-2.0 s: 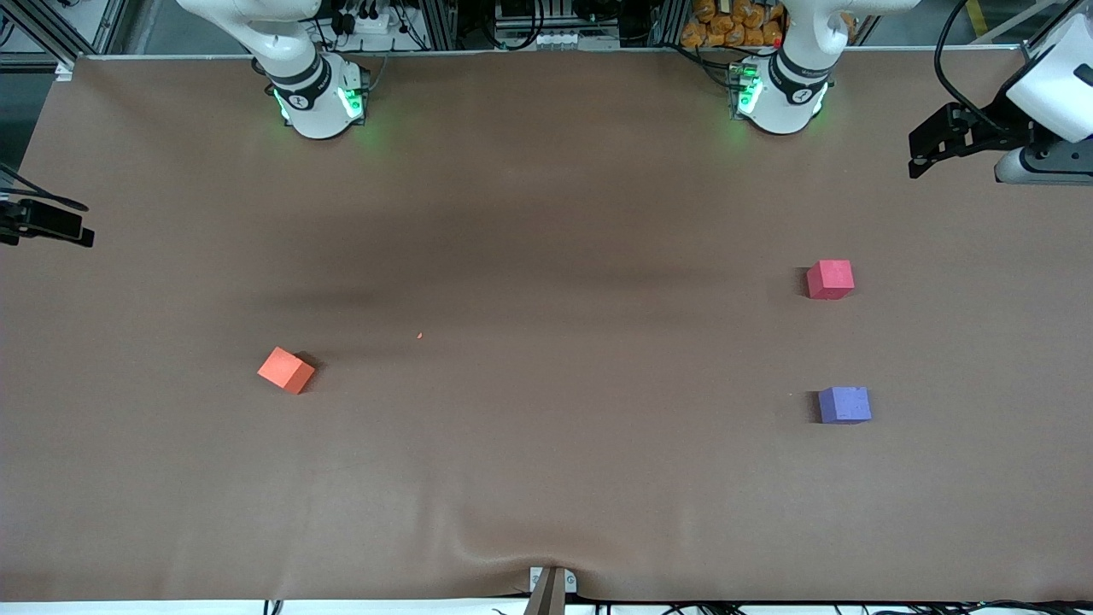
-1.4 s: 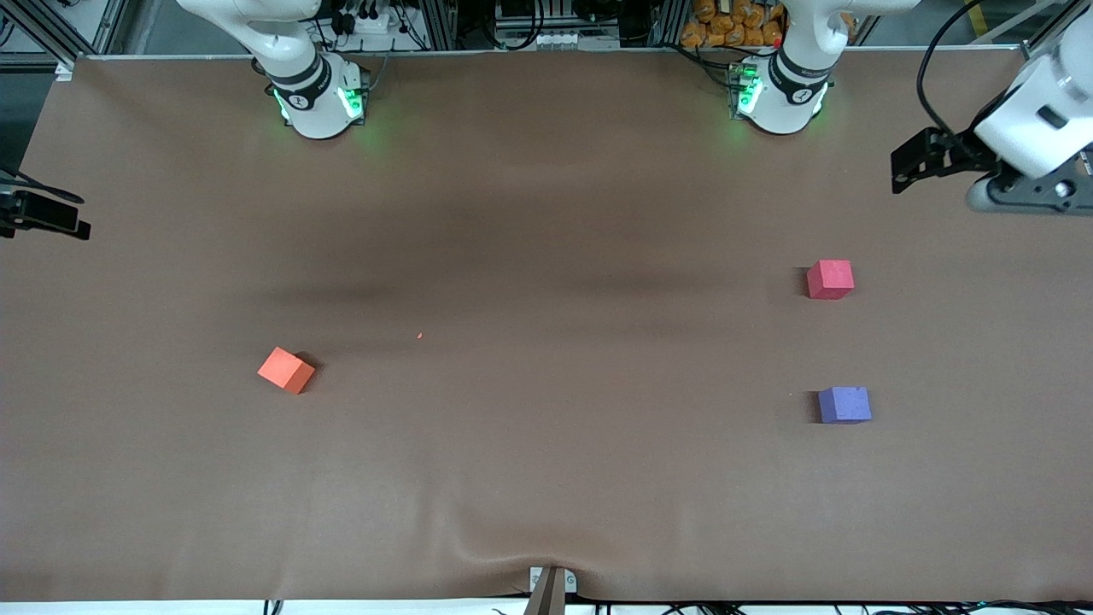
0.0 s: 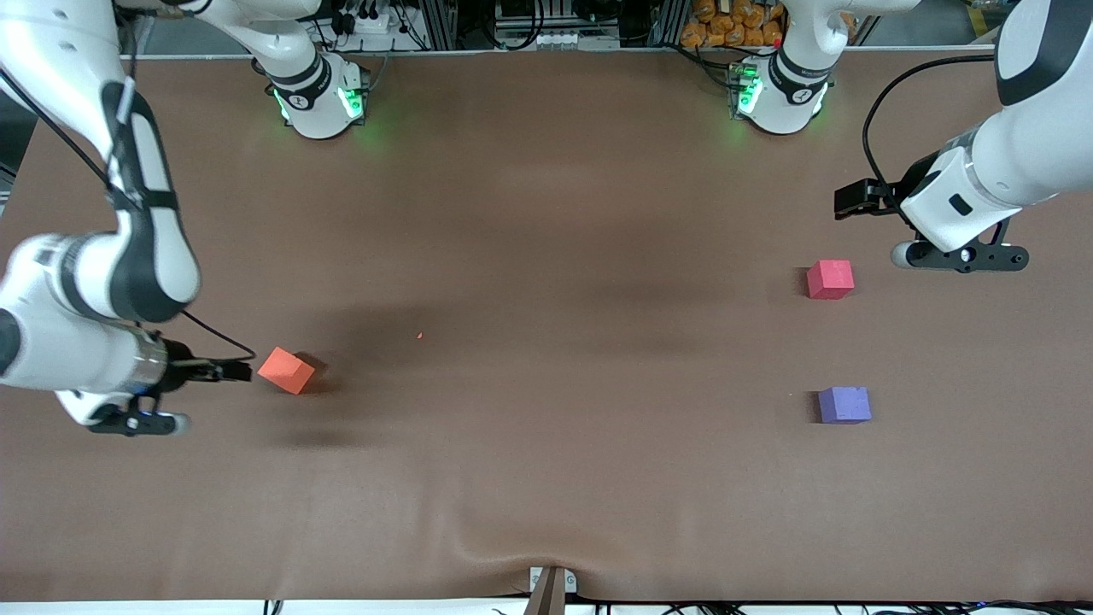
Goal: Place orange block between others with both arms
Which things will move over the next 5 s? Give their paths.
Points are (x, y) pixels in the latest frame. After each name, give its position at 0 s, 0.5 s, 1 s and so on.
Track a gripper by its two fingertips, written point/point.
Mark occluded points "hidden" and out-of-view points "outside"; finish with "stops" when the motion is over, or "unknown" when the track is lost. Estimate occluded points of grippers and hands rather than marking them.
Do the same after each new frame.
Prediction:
orange block: (287, 369) (287, 369) (287, 369) (287, 369) (287, 369) (290, 369) (292, 369) (291, 373) (269, 387) (298, 378) (353, 360)
robot's right gripper: (197, 374)/(247, 375) (245, 396)/(293, 385) (245, 396)/(287, 373) (260, 389)/(298, 363) (271, 382)/(307, 356) (273, 380)/(308, 352) (271, 377)/(304, 350) (276, 376)/(298, 359) (251, 391)/(277, 377) (272, 380)/(300, 368) (329, 356)/(358, 345)

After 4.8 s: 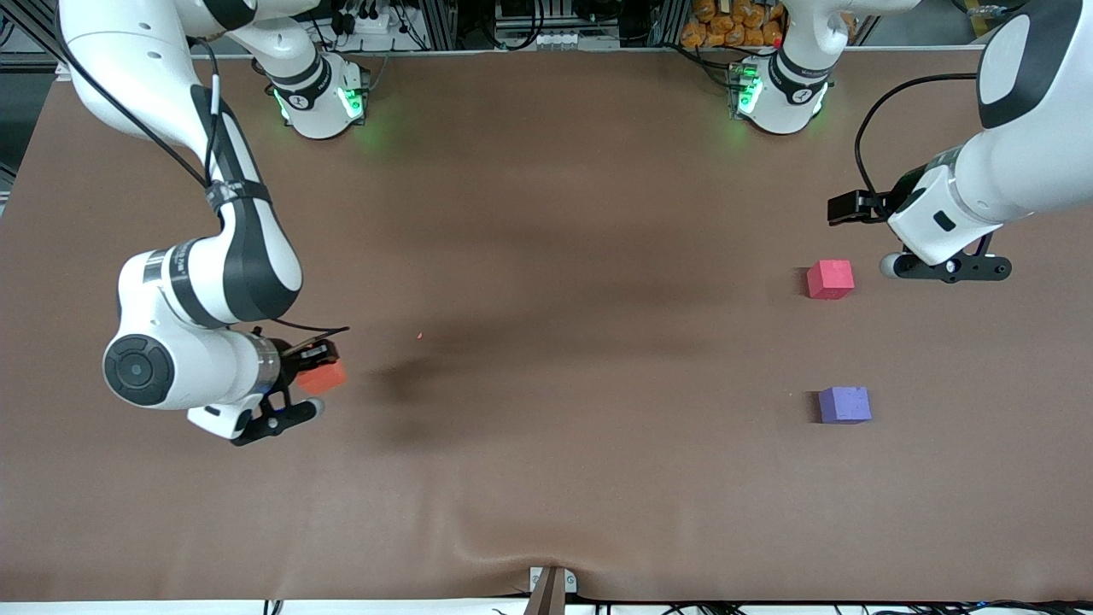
orange block: (319, 371) (391, 348) (471, 337) (527, 346) (560, 364) (593, 383) (593, 383) (593, 383) (593, 383) (593, 383) (601, 388)
robot's left gripper: (833, 220)/(896, 221) (831, 219)/(893, 221) (825, 225)/(887, 226) (819, 230)/(880, 231) (789, 244)/(849, 243) (716, 293)/(772, 288) (643, 350)/(693, 339) (582, 376)/(626, 362) (573, 383)/(615, 369) (571, 382)/(613, 370) (588, 393)/(615, 384)
robot's right gripper: (304, 368)/(332, 356) (371, 340)/(400, 329) (456, 333)/(487, 321) (523, 322)/(556, 310) (505, 334)/(549, 320) (391, 348)/(444, 340) (235, 361)/(297, 360) (102, 324)/(168, 322) (39, 237)/(113, 242) (69, 263)/(136, 266) (103, 274)/(166, 275)

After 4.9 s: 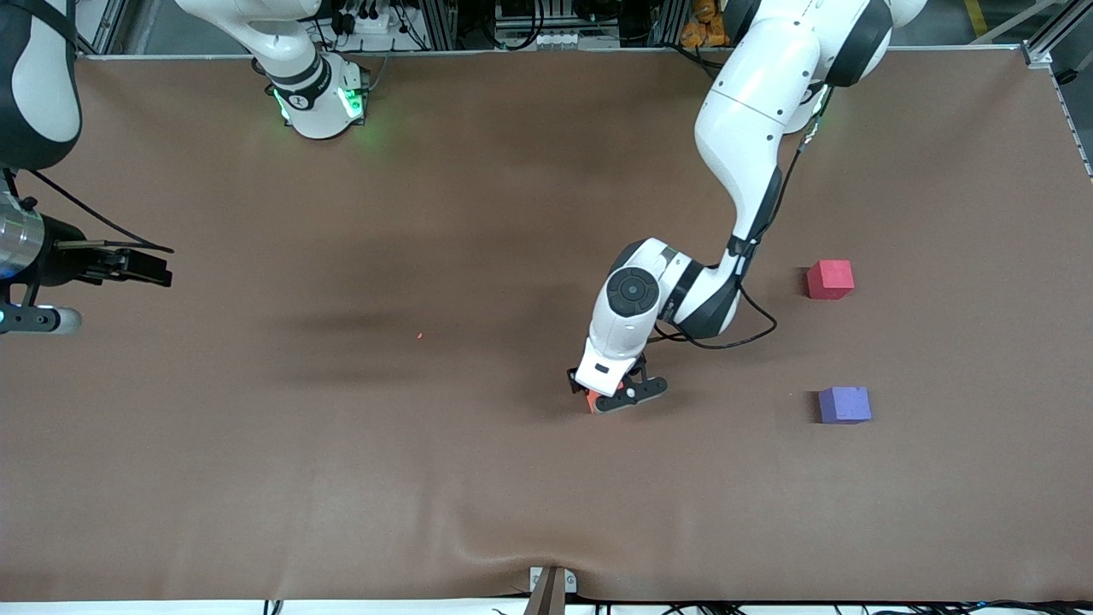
orange block: (601, 388) hidden hidden (835, 330) (847, 326) (849, 330) (842, 337) stops
robot's left gripper: (586, 390)/(613, 381) (637, 396)/(664, 382) (717, 373)/(744, 359) (796, 325)/(825, 316) (826, 312)/(855, 306) (830, 321)/(858, 315) (820, 329)/(848, 324) (819, 334)/(846, 330) (822, 337)/(850, 333) (813, 337)/(857, 332) (841, 339)/(893, 334)
robot's right gripper: (104, 278)/(167, 279) (73, 251)/(138, 254) stops

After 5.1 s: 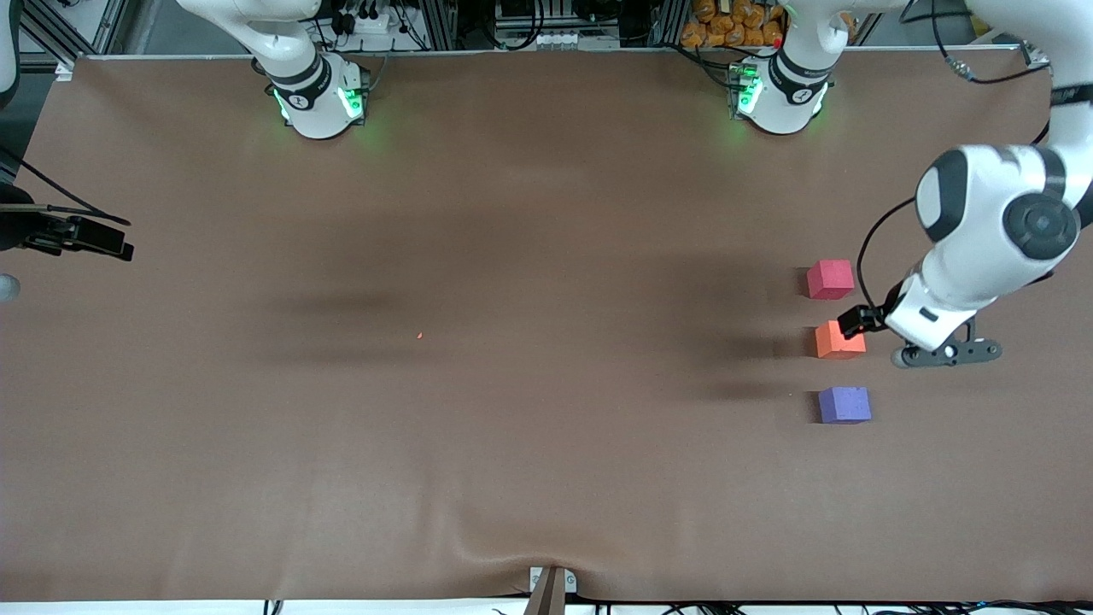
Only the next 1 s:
robot's left gripper: (848, 334)/(902, 329) (863, 308)/(925, 304) (891, 244)/(962, 240)

